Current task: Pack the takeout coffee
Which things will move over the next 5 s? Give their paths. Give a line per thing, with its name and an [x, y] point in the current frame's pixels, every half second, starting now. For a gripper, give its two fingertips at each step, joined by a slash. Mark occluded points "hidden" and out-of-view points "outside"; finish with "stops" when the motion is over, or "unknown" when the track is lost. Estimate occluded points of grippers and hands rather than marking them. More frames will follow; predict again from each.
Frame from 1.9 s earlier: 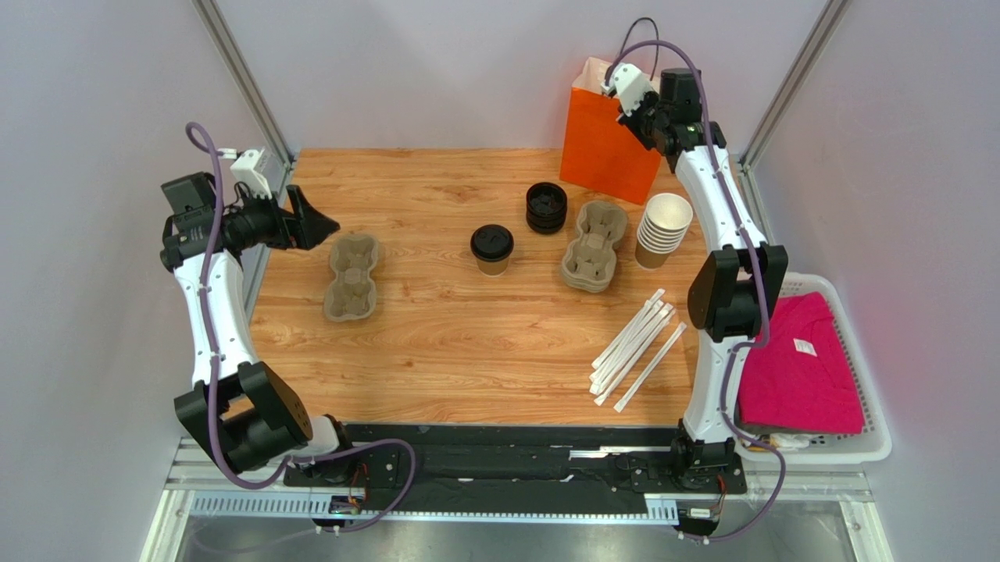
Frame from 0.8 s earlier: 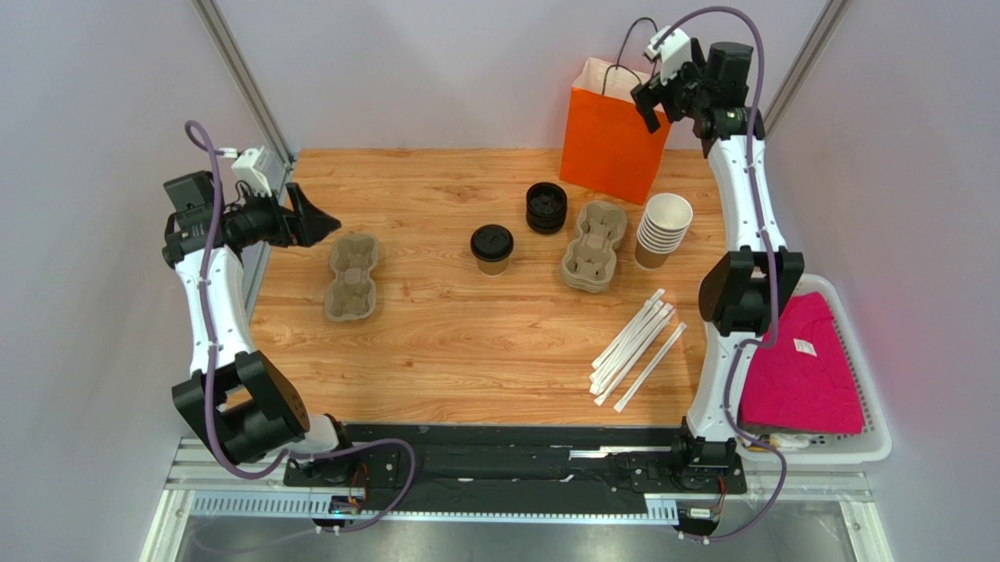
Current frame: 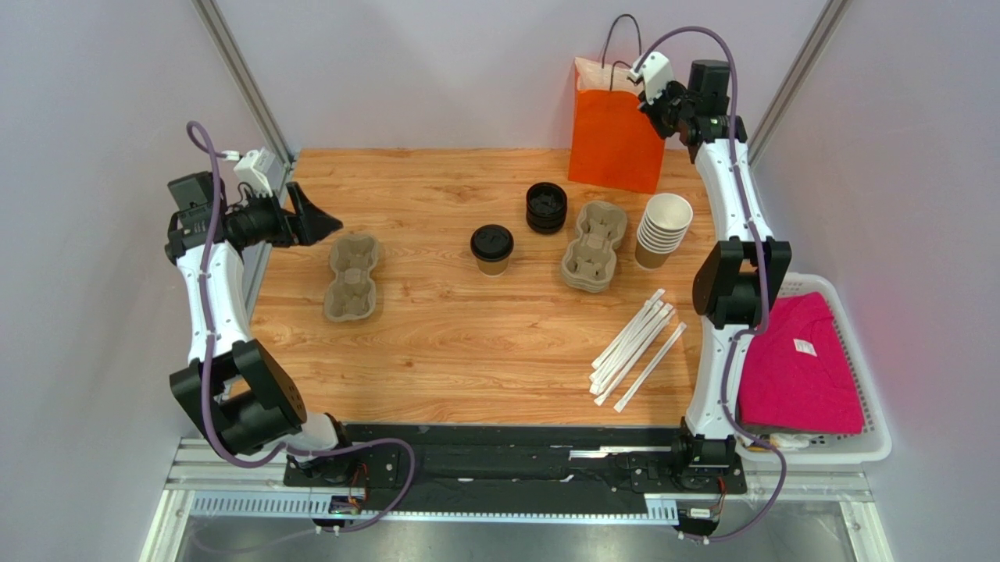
orange paper bag: [616, 126] [610, 76] [578, 108] [530, 251] [491, 322] [497, 329] [499, 328] [500, 328] [503, 328] [507, 336] [503, 358]
robot's left gripper: [312, 223]/[340, 223] [311, 222]/[340, 221] [295, 198]/[328, 197] [303, 216]/[340, 224] [320, 252]/[354, 260] [329, 259]/[362, 270] [322, 250]/[357, 254] [308, 255]/[348, 252] [310, 261]/[347, 252] [293, 252]/[329, 254] [319, 226]/[344, 237]
robot's right gripper: [652, 113]/[652, 113] [667, 79]/[667, 79] [630, 94]/[630, 93] [562, 296]/[562, 296] [536, 358]/[536, 358] [540, 364]/[526, 320] [584, 306]/[614, 259] [560, 297]/[589, 282] [556, 305]/[566, 301] [562, 299]/[562, 299] [545, 310]/[545, 310]

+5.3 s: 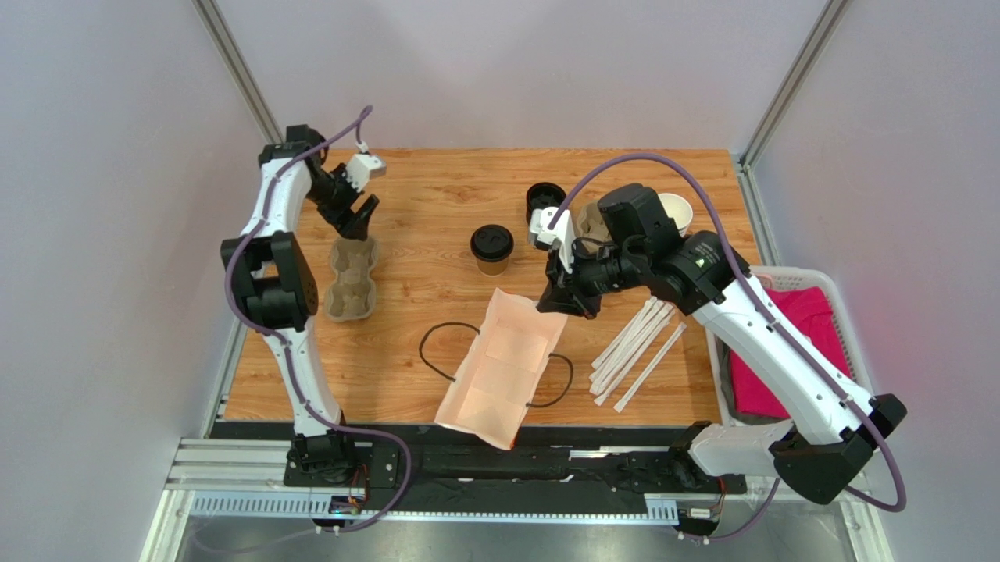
orange paper bag: [502, 368] [497, 356] [500, 354] [500, 360] [506, 366] [513, 370] [515, 365] [515, 356] [516, 352] [508, 348] [496, 339]
brown pulp cup carrier: [353, 278] [353, 278] [394, 290] [401, 301] [402, 302] [401, 298] [394, 277] [379, 216] [404, 223] [460, 268] [495, 290]
robot's left gripper: [346, 217]/[365, 238] [347, 238]/[356, 251] [359, 273]/[364, 276] [353, 277]/[376, 286] [358, 273]/[374, 278] [365, 284]/[369, 285] [352, 254]/[352, 254] [316, 187]/[316, 187] [327, 186]/[327, 186] [418, 213]/[418, 213] [473, 237]/[473, 237]
robot's right gripper: [539, 307]/[539, 307] [536, 291]/[536, 291] [533, 289]/[533, 289] [529, 294]/[529, 294] [531, 298]/[531, 298] [531, 299]/[531, 299] [535, 292]/[535, 292] [545, 290]/[545, 290] [547, 285]/[547, 285] [537, 278]/[537, 278] [535, 269]/[535, 269]

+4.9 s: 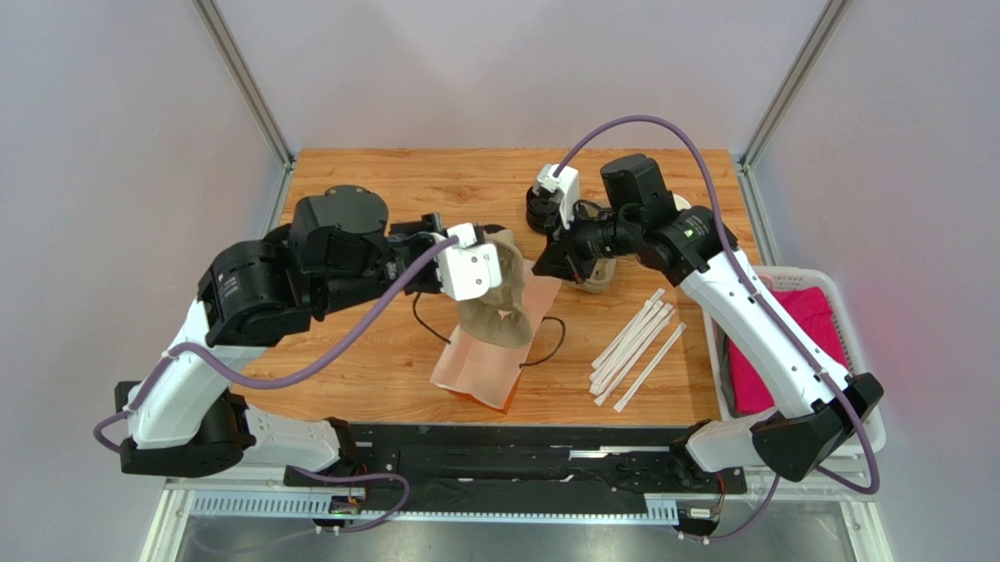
orange paper bag: [497, 339] [492, 340] [498, 357] [492, 362] [485, 359] [489, 358] [489, 362] stops
brown pulp cup carrier: [494, 287] [508, 309] [503, 338] [496, 353] [492, 353] [490, 354] [489, 359] [485, 373] [483, 383] stops
robot's left gripper: [469, 237]/[469, 237] [501, 273]/[501, 273] [502, 304]/[502, 304] [499, 310]/[499, 310] [500, 309]/[500, 309] [503, 303]/[503, 303] [496, 308]/[496, 308] [489, 330]/[489, 330] [488, 342]/[488, 342] [490, 329]/[492, 351] [493, 314]/[496, 349]
robot's right gripper: [535, 269]/[535, 269] [534, 274]/[534, 274] [529, 288]/[529, 288] [523, 296]/[523, 296] [514, 300]/[514, 300] stops

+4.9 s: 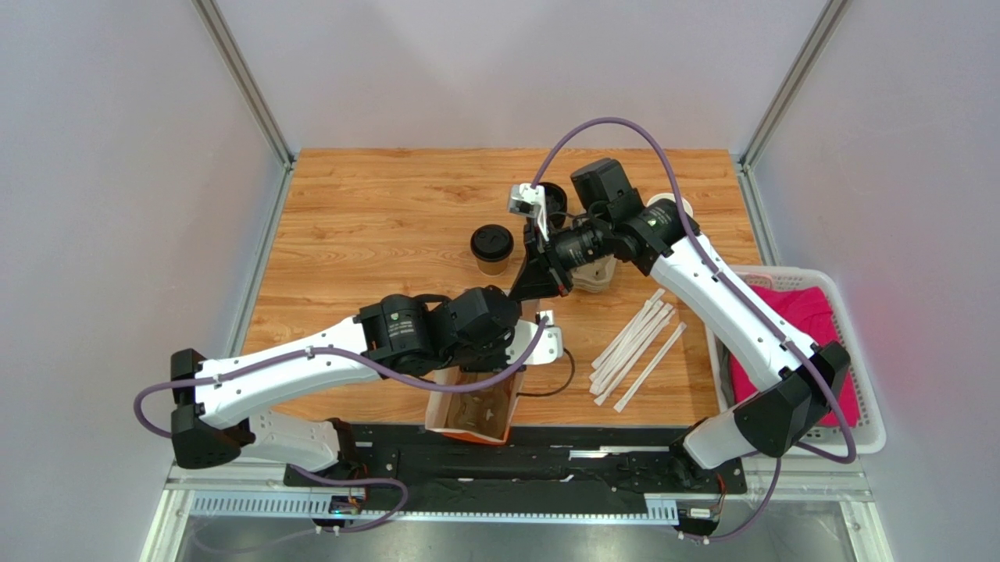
orange paper bag: [483, 367] [484, 364] [502, 357] [536, 349] [547, 354] stops
brown pulp cup carrier: [483, 386] [486, 379] [506, 367] [537, 360] [546, 363] stops
robot's left gripper: [491, 320]/[494, 350] [478, 287]/[485, 349] [416, 165]/[454, 203] [448, 188]/[484, 205] [467, 220]/[502, 234] [467, 230]/[502, 243] [471, 230]/[506, 241] [476, 234]/[511, 246] stops
robot's right gripper: [509, 298]/[509, 298] [513, 294]/[513, 294] [551, 292]/[551, 292] [587, 287]/[587, 287] [598, 302]/[598, 302] [600, 307]/[600, 307] [598, 304]/[598, 304] stops

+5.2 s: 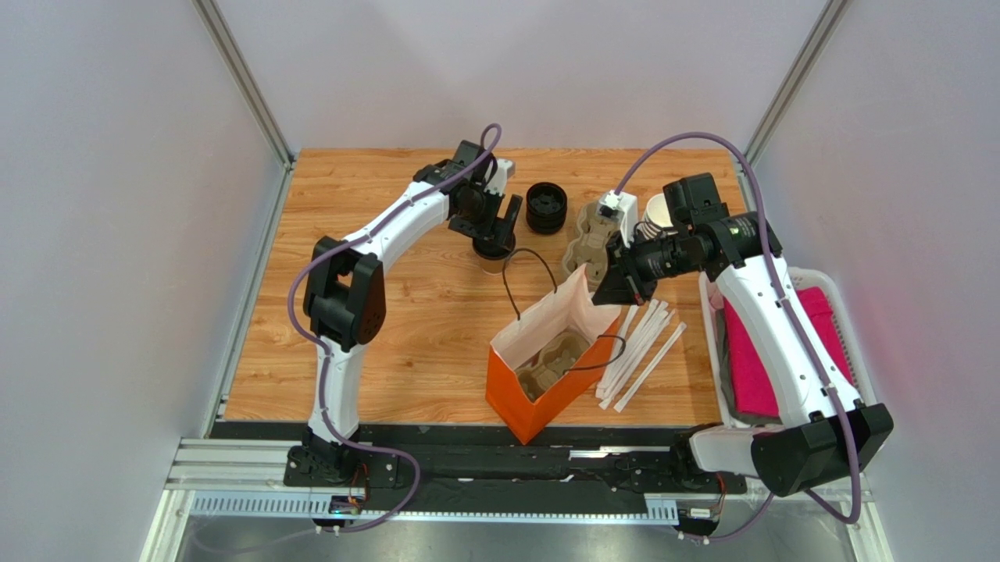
orange paper bag: [552, 354] [542, 352] [527, 354] [521, 372] [513, 375] [507, 375] [509, 373] [525, 373] [502, 370] [472, 369] [461, 369]
brown pulp cup carrier: [550, 365] [541, 362] [530, 367] [524, 381] [518, 381] [513, 378] [512, 379] [518, 385] [504, 386] [473, 383] [463, 383]
coffee cup with black lid: [494, 248] [476, 229] [450, 228] [491, 330] [508, 350] [500, 350] [497, 353] hidden hidden hidden hidden
robot's left gripper: [478, 237]/[510, 247] [458, 211]/[491, 226] [423, 204]/[449, 254] [485, 304]/[472, 372] [513, 334]/[493, 391] [510, 334]/[490, 389] [501, 347]/[481, 397] [488, 317]/[478, 368] [500, 308]/[489, 359] [485, 317]/[475, 364] [489, 321]/[476, 369]
robot's right gripper: [595, 300]/[595, 300] [588, 297]/[588, 297] [564, 294]/[564, 294] [549, 310]/[549, 310] [547, 307]/[547, 307] [541, 309]/[541, 309] [533, 313]/[533, 313] [546, 331]/[546, 331] [540, 309]/[541, 309] [540, 326]/[558, 329] [521, 261]/[535, 238]

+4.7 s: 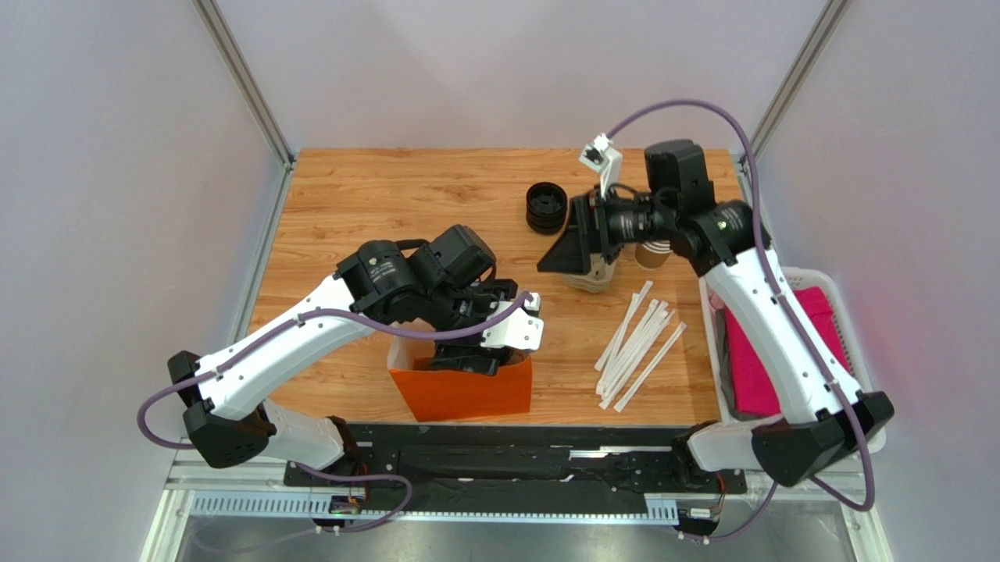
orange paper bag: [462, 370] [460, 368] [459, 362] [462, 358] [459, 349] [459, 347] [456, 339] [453, 353] [457, 354] [463, 346] [464, 345]
brown pulp cup carrier: [464, 384] [462, 383] [461, 381] [463, 378] [462, 361] [462, 353] [461, 344] [457, 347] [460, 344] [464, 333] [464, 329]
robot's left gripper: [489, 319]/[477, 367] [483, 327]/[471, 375] [474, 325]/[467, 374] [455, 323]/[446, 374] [458, 314]/[455, 364] [463, 323]/[457, 372] [444, 324]/[445, 373] [439, 319]/[442, 367] [438, 323]/[437, 369] [437, 309]/[439, 356] [436, 320]/[436, 366]
robot's right gripper: [538, 267]/[557, 252] [505, 294]/[514, 267] [496, 299]/[496, 298] [495, 300]/[495, 300] [497, 303]/[497, 303] [487, 300]/[492, 283] [491, 297]/[491, 296] [490, 316]/[490, 316] [497, 324]/[497, 324] stops

